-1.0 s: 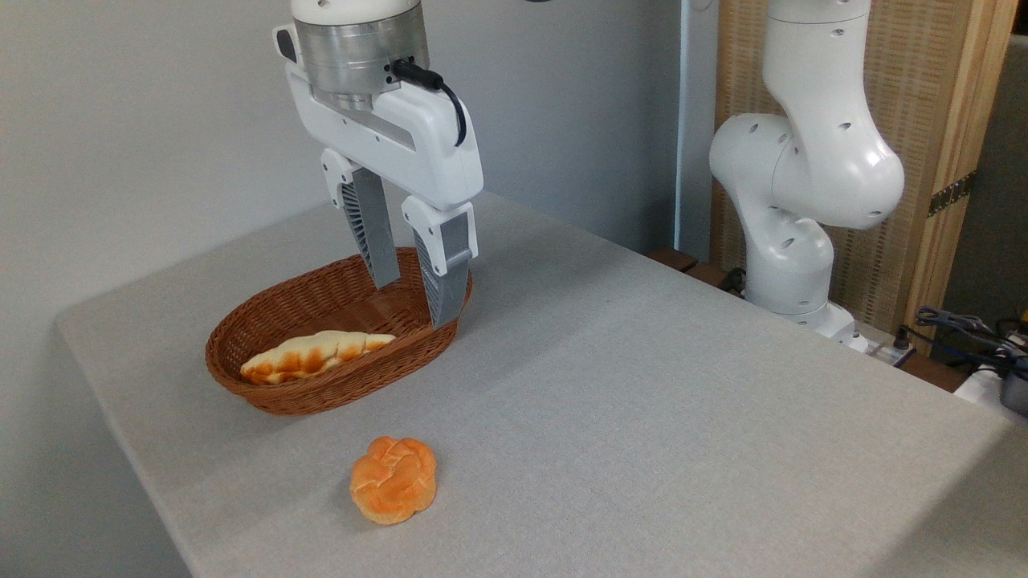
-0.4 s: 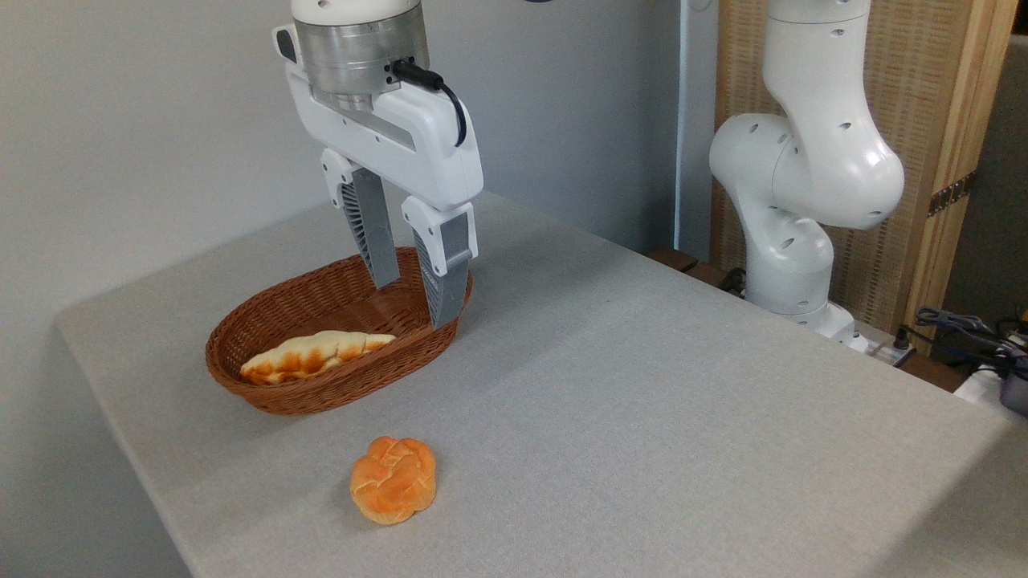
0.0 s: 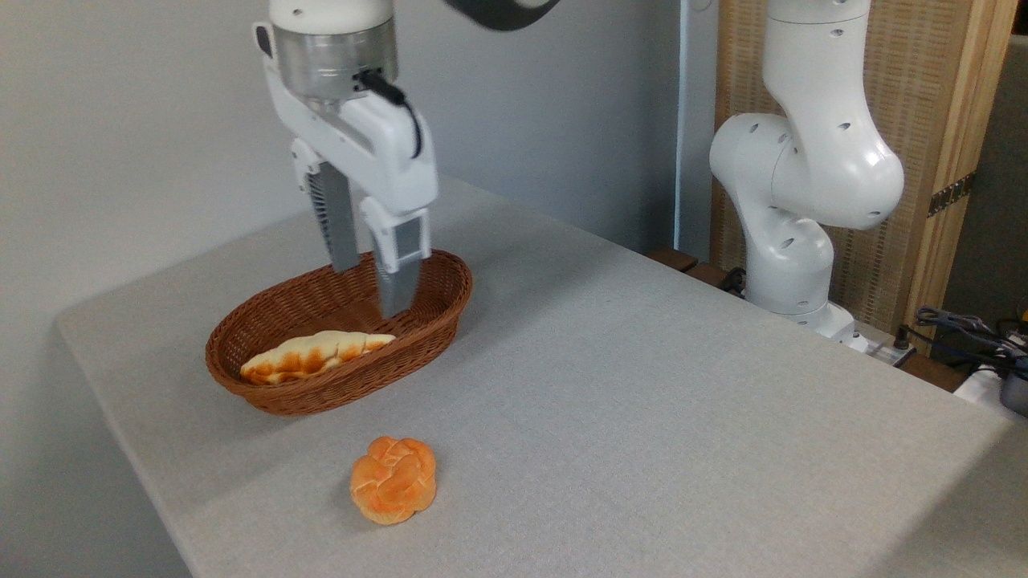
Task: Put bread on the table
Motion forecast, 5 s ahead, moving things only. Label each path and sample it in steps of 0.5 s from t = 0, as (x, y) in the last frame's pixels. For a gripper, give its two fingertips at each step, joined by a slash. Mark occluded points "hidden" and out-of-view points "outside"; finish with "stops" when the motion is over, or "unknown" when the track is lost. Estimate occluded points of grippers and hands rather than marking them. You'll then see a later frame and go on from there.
long croissant bread: (316, 358) (316, 358) (316, 363) (316, 364) (316, 361) (315, 358) (315, 355) (340, 318) (323, 320) (424, 316) (465, 359)
robot gripper: (344, 270)/(394, 316) (288, 292)/(324, 336) (292, 328)/(324, 372) (299, 337)/(326, 374) (301, 339)/(322, 369) (303, 340)/(319, 364) (305, 342)/(315, 360) (328, 303)/(339, 320) (310, 302)/(323, 321) (406, 299)/(419, 316) (436, 324)/(451, 345)

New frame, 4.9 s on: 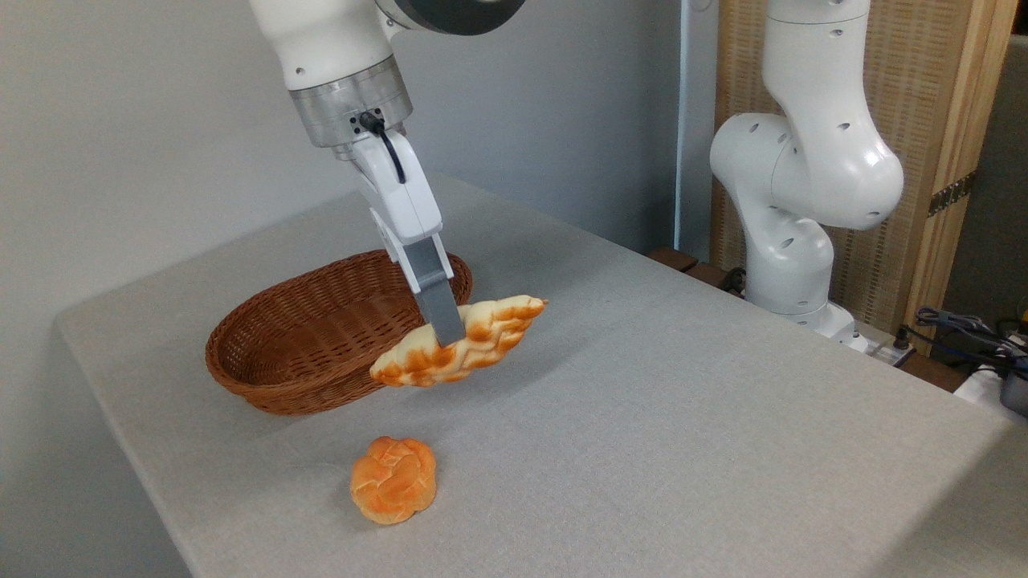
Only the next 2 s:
long croissant bread: (458, 342) (491, 425) (493, 429) stops
robot gripper: (439, 326)/(451, 345) (426, 315)/(448, 342) (399, 304)/(432, 335) (372, 293)/(415, 327) (345, 283)/(398, 320)

